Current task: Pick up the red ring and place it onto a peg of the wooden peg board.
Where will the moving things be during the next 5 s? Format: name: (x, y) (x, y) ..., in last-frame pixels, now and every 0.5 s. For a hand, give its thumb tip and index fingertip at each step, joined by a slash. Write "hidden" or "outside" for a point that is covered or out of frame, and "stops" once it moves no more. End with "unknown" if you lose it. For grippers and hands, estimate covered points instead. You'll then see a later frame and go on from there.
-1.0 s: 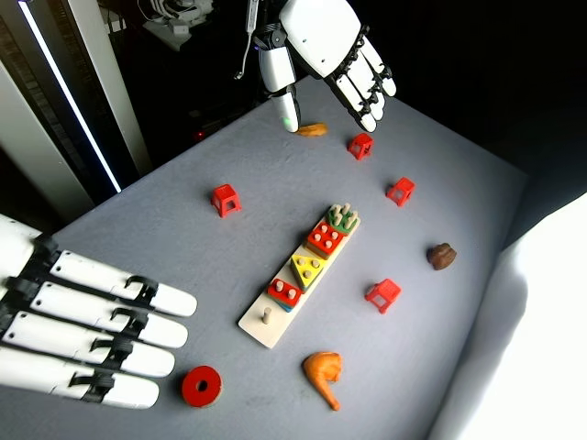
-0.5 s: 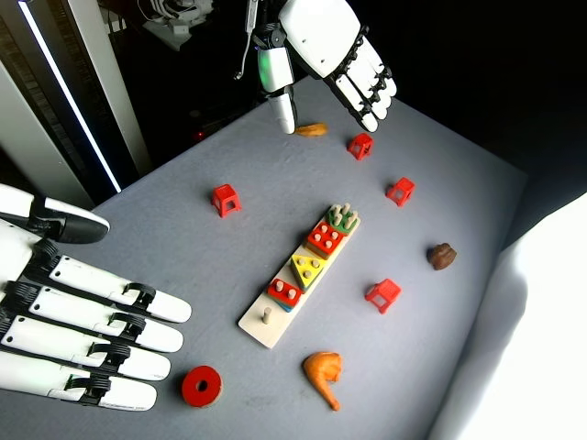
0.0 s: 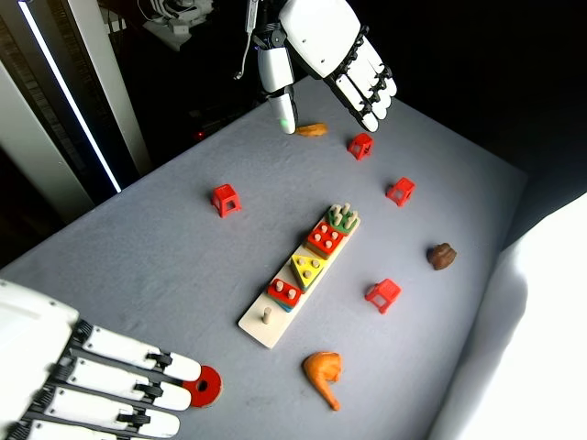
left robot hand: (110, 351)/(198, 371) (128, 388)/(214, 408) (150, 395)/(233, 412) (174, 380)/(254, 395) (181, 380)/(226, 389) (182, 379)/(219, 387) (227, 331)/(267, 336) (256, 307)/(294, 314) (266, 298)/(305, 305) (262, 300)/(300, 307) (257, 296)/(294, 301)

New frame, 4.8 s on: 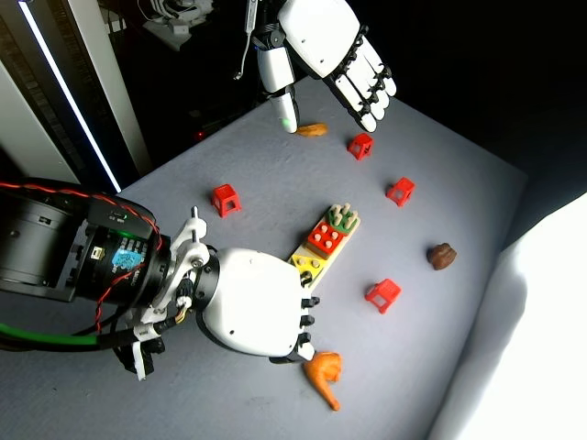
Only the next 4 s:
left robot hand: (259, 297)/(296, 304) (255, 294)/(292, 297) (254, 298)/(292, 300) (254, 302)/(291, 303) (251, 306)/(293, 309) (245, 304)/(306, 320) (209, 286)/(300, 351) (95, 274)/(204, 347) (31, 285)/(139, 361)

